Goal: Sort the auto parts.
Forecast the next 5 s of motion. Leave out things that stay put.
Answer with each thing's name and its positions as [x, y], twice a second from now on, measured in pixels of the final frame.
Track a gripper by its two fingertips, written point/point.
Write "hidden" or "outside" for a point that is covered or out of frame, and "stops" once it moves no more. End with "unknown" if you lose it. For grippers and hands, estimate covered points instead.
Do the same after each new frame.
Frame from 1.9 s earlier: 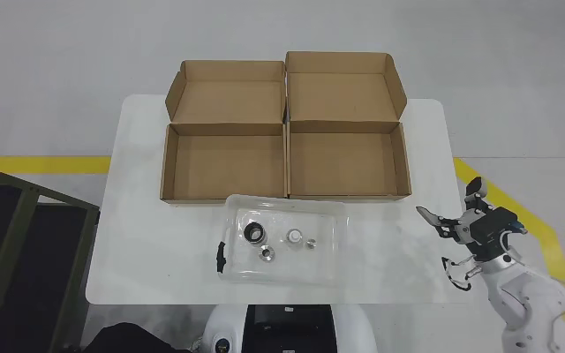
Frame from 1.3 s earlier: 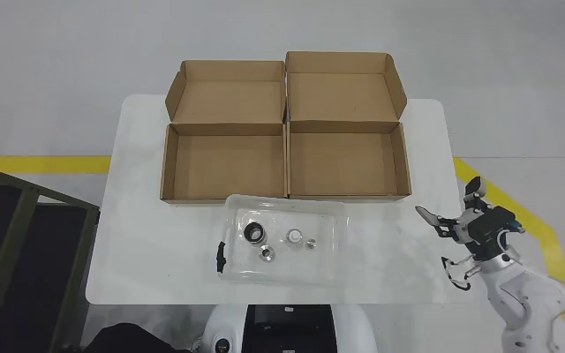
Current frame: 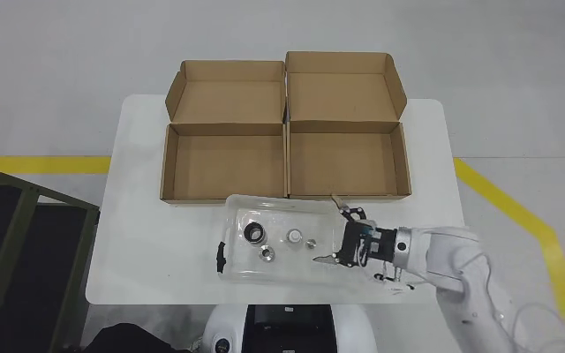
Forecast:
white bottle with teal label: [294, 237] [294, 237] [294, 237] [294, 238] [293, 239] [295, 231] [303, 199] [351, 163] [379, 162] [343, 172] [322, 169]
robot's right gripper: [315, 262]/[328, 197] [296, 270]/[304, 206] [290, 265]/[296, 212] [287, 251]/[290, 224] [284, 249]/[285, 231] [284, 241]/[287, 219] [293, 208]/[299, 183] [340, 171]/[348, 143] [377, 173]/[385, 139] [331, 186]/[338, 158] [307, 180]/[313, 159]

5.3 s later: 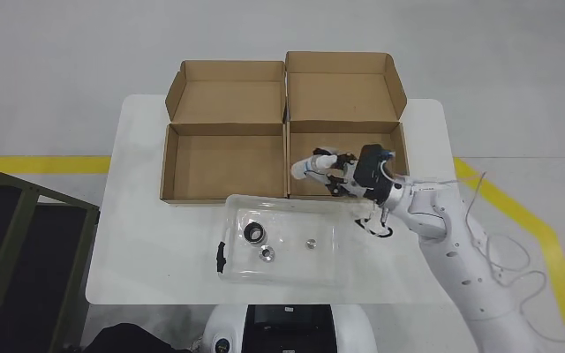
robot's right gripper: [305, 171]/[312, 154] [305, 161]/[314, 147] [306, 161]/[314, 148] [305, 165]/[315, 150] [302, 177]/[330, 130] [301, 224]/[320, 160] [297, 265]/[302, 200] [307, 269]/[308, 210] [309, 262]/[309, 216] [308, 255]/[308, 226] [307, 246]/[306, 238]

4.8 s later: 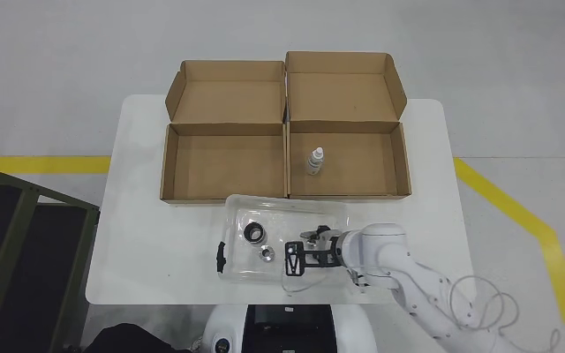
small vial with silver cap: [311, 244] [307, 244] [294, 228] [288, 206] [309, 176] [319, 165] [320, 166] [328, 168] [337, 170] stops
robot's right gripper: [308, 254]/[307, 232] [302, 247]/[302, 238] [287, 234]/[288, 224] [286, 209]/[289, 197] [313, 184]/[317, 169] [321, 165]/[325, 152] [320, 169]/[324, 159] [320, 172]/[324, 164] [332, 173]/[335, 166] [333, 171]/[336, 164] [324, 176]/[333, 156]

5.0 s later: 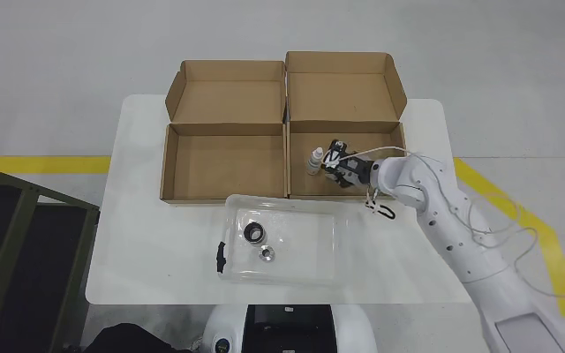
small silver metal bushing: [267, 253] [267, 253] [267, 253] [267, 253] [267, 253] [267, 253] [267, 253] [266, 253] [262, 242] [268, 214] [284, 190]
robot's right gripper: [324, 176]/[333, 156] [323, 180]/[335, 153] [309, 221]/[316, 189] [288, 257]/[288, 225] [278, 264]/[277, 234] [271, 270]/[269, 240] [265, 270]/[262, 243] [262, 262]/[261, 246] [258, 253]/[257, 235] [260, 221]/[263, 200] [280, 198]/[285, 173]

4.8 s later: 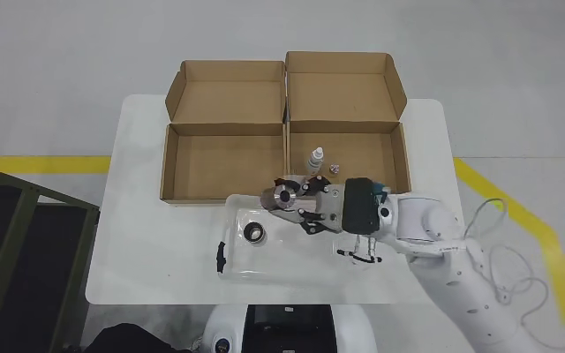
small silver metal bushing: [278, 198] [292, 178] [287, 175] [261, 185] [248, 180] [239, 177] hidden hidden hidden hidden hidden
robot's right gripper: [270, 208]/[274, 185] [293, 183]/[299, 157] [276, 188]/[281, 164] [252, 198]/[256, 179] [242, 185]/[247, 168] [230, 180]/[234, 164] [225, 177]/[230, 162] [227, 175]/[231, 162] [229, 178]/[234, 162] [215, 179]/[224, 143] [219, 211]/[226, 158]

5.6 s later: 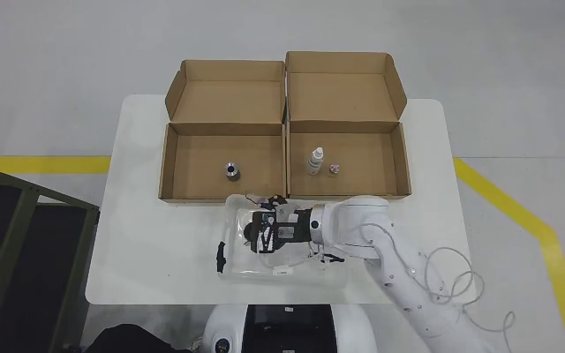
large dark metal sleeve: [255, 233] [255, 233] [255, 233] [254, 233] [251, 233] [248, 228] [247, 211] [267, 176] [292, 156] [275, 167] [265, 173]
robot's right gripper: [247, 246]/[250, 194] [250, 257]/[252, 209] [251, 257]/[252, 211] [248, 247]/[249, 220] [245, 248]/[245, 223] [243, 245]/[244, 216] [240, 227]/[244, 194] [258, 193]/[267, 155] [282, 174]/[294, 134] [276, 179]/[287, 142] [248, 189]/[255, 159]

